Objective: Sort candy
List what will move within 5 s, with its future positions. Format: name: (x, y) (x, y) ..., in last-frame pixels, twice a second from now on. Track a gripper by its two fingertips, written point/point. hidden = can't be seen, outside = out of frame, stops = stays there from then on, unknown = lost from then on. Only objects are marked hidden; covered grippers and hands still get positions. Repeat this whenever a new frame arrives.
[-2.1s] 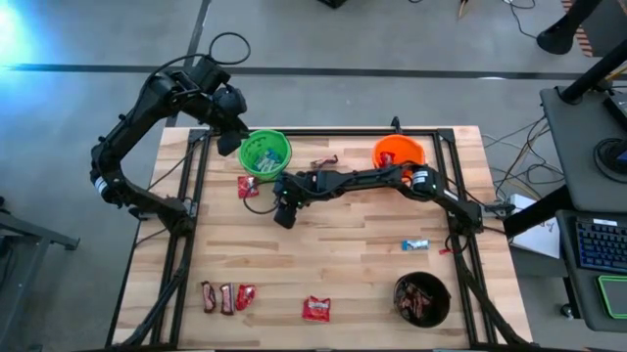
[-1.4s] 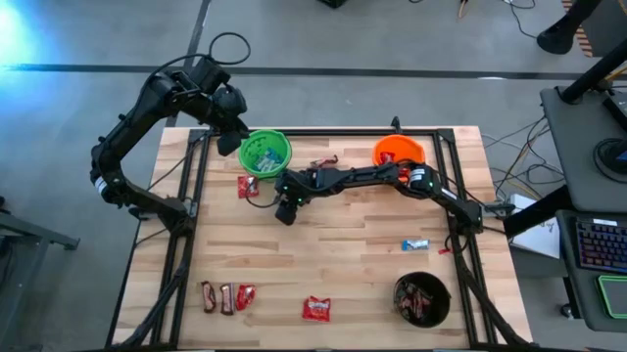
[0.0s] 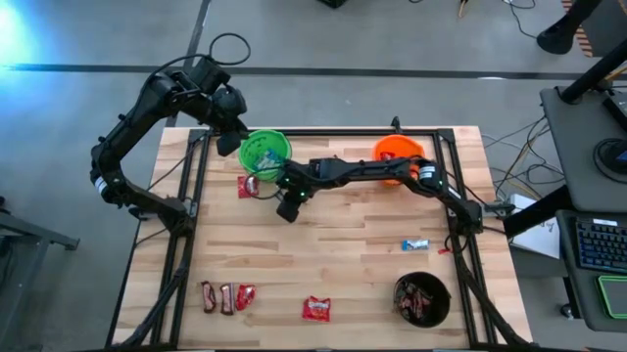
brown candy bar: (281, 195) (287, 188) (292, 181) (301, 177) (308, 172) stops
robot's left gripper: (247, 132)/(248, 138) (254, 138)/(254, 144) (265, 137)/(263, 146) (282, 152)/(280, 162) (304, 164)/(300, 173) (311, 168)/(307, 175) (312, 168)/(310, 171) (310, 171)/(310, 172) (311, 170)/(309, 174) (311, 172)/(310, 175) (308, 175)/(308, 176)
robot's right gripper: (284, 202)/(284, 202) (291, 197)/(291, 197) (298, 189)/(298, 189) (307, 184)/(307, 183) (316, 179)/(316, 179) stops

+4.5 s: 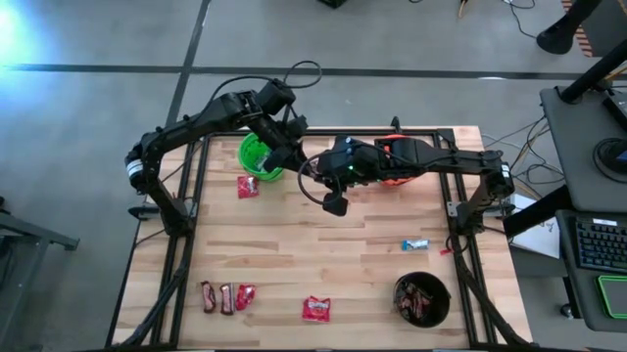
brown candy bar: (310, 172) (310, 173) (313, 179) (319, 189) (338, 204) (352, 207) (362, 208) stops
robot's left gripper: (311, 172)/(310, 175) (308, 175)/(308, 176) (307, 176)/(307, 176) (309, 182)/(309, 183) (332, 200)/(332, 200) (349, 213)/(349, 213) (354, 206)/(354, 206) stops
robot's right gripper: (317, 178)/(317, 178) (318, 177)/(318, 176) (322, 186)/(322, 182) (354, 169)/(358, 159) (380, 168)/(385, 160) (386, 171)/(390, 163) (376, 197)/(378, 187) (379, 201)/(381, 189) (368, 207)/(369, 195) (362, 213)/(362, 200) (363, 207)/(363, 206)

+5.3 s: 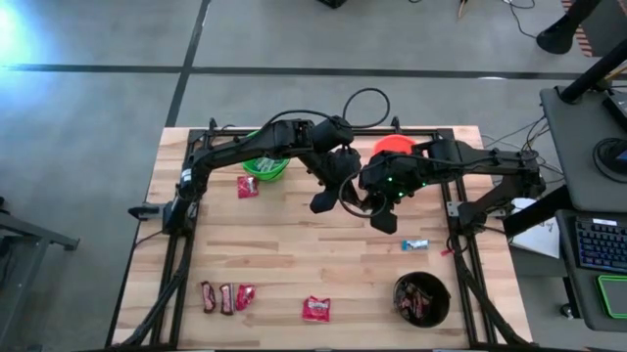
brown candy bar: (362, 205) (378, 209) (399, 244) (417, 273) (421, 287) (424, 294) (423, 294) (415, 302) hidden hidden (418, 304)
robot's left gripper: (357, 202)/(356, 203) (349, 200)/(345, 209) (343, 197)/(339, 207) (336, 199)/(332, 208) (333, 199)/(329, 208) (333, 198)/(328, 208) (333, 198)/(328, 207) (328, 193)/(324, 203) (311, 185)/(308, 195) (299, 171)/(296, 182) (290, 170)/(289, 174)
robot's right gripper: (363, 207)/(363, 207) (385, 213)/(385, 213) (407, 249)/(407, 249) (427, 280)/(427, 279) (438, 304)/(438, 304) (441, 308)/(441, 308) (444, 303)/(444, 303) (441, 306)/(446, 299) (416, 283)/(418, 279) (392, 260)/(394, 255) (370, 253)/(371, 249)

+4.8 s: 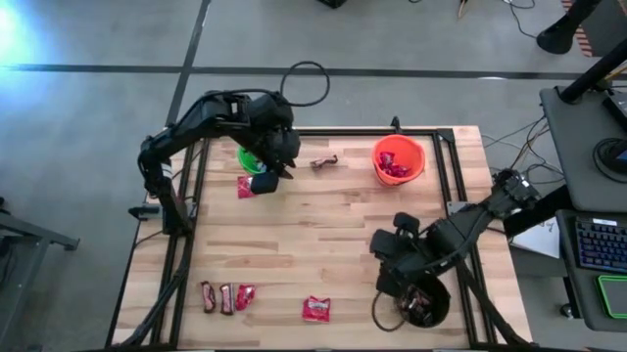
robot's left gripper: (293, 169)/(291, 178) (282, 168)/(282, 169) (275, 159)/(275, 160) stops
robot's right gripper: (379, 257)/(380, 253) (350, 250)/(351, 245) (332, 260)/(333, 256) (331, 274)/(330, 270) (329, 295)/(327, 289) (316, 304)/(313, 293) (314, 301)/(312, 290) (317, 301)/(316, 290) (318, 302)/(318, 292) (320, 307)/(319, 297) (321, 310)/(320, 302)

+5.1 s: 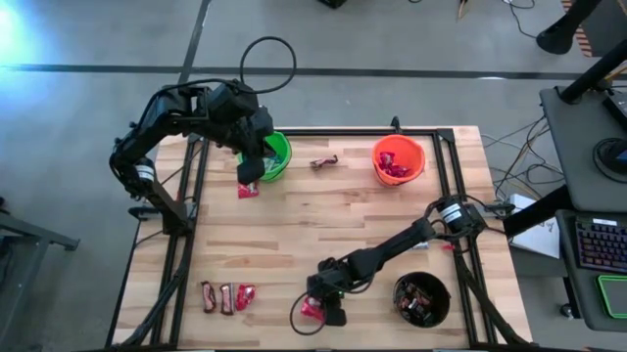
red candy packet: (315, 309) (322, 300) (339, 248) (359, 192) (379, 156) (388, 150) (389, 153) (390, 158) stops
robot's right gripper: (321, 308)/(321, 303) (328, 297)/(328, 296) (345, 245)/(345, 244) (361, 191)/(361, 190) (384, 156)/(384, 156) (397, 151)/(397, 150) (404, 153)/(404, 153) (404, 155)/(404, 155) (404, 155)/(404, 155) (403, 162)/(404, 162) (406, 156)/(407, 156)

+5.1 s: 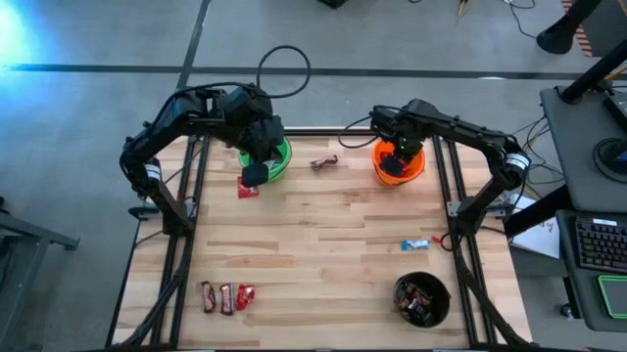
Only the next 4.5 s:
robot's left gripper: (281, 159)/(281, 159) (281, 159)/(281, 159) (279, 158)/(279, 158) (279, 157)/(279, 157) (279, 157)/(279, 157) (278, 157)/(278, 157) (278, 157)/(278, 157) (277, 157)/(277, 157) (268, 152)/(268, 154) (268, 153)/(268, 155)
robot's right gripper: (406, 156)/(407, 156) (403, 162)/(403, 162) (410, 160)/(410, 160) (412, 153)/(412, 153) (414, 156)/(414, 156) (411, 155)/(413, 152) (406, 152)/(407, 150) (364, 166)/(365, 164) (357, 177)/(360, 170) (358, 176)/(358, 176)

